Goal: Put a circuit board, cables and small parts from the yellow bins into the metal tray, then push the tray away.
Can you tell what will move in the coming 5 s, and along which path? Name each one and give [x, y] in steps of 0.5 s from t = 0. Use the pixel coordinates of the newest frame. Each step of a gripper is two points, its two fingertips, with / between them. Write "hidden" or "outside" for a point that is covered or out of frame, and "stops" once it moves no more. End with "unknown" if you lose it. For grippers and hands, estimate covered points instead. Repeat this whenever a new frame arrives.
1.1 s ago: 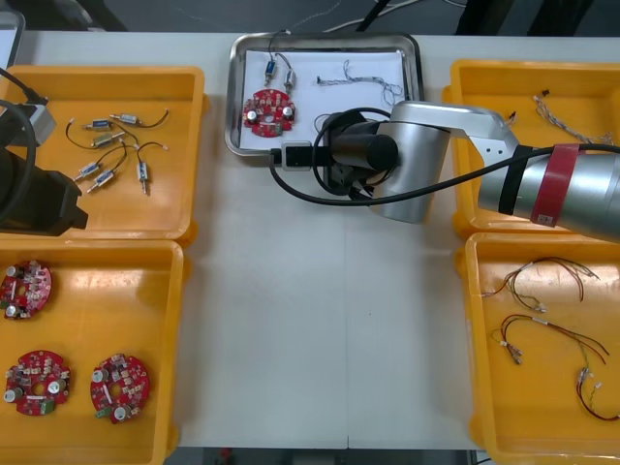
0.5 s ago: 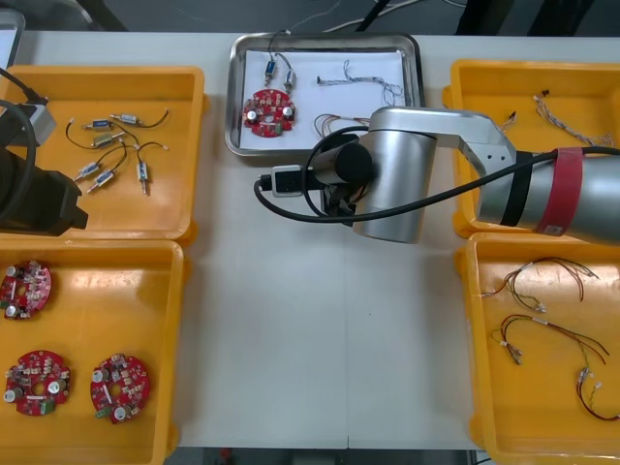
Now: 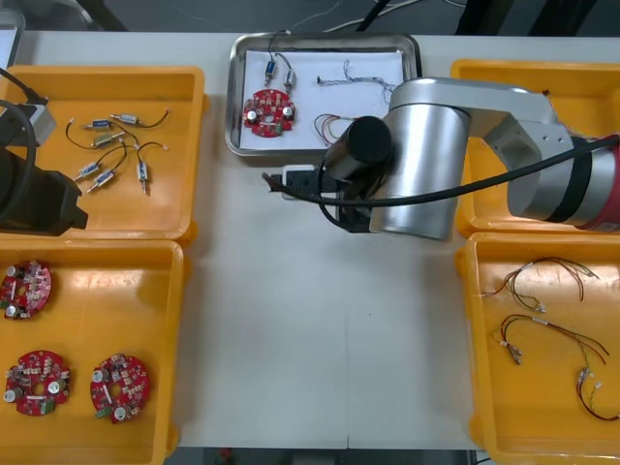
right gripper: [355, 223]/[356, 194] [396, 227]/[406, 199] [458, 236]/[471, 208] [528, 246]/[542, 219] [585, 235]/[603, 207] outside outside outside outside outside outside

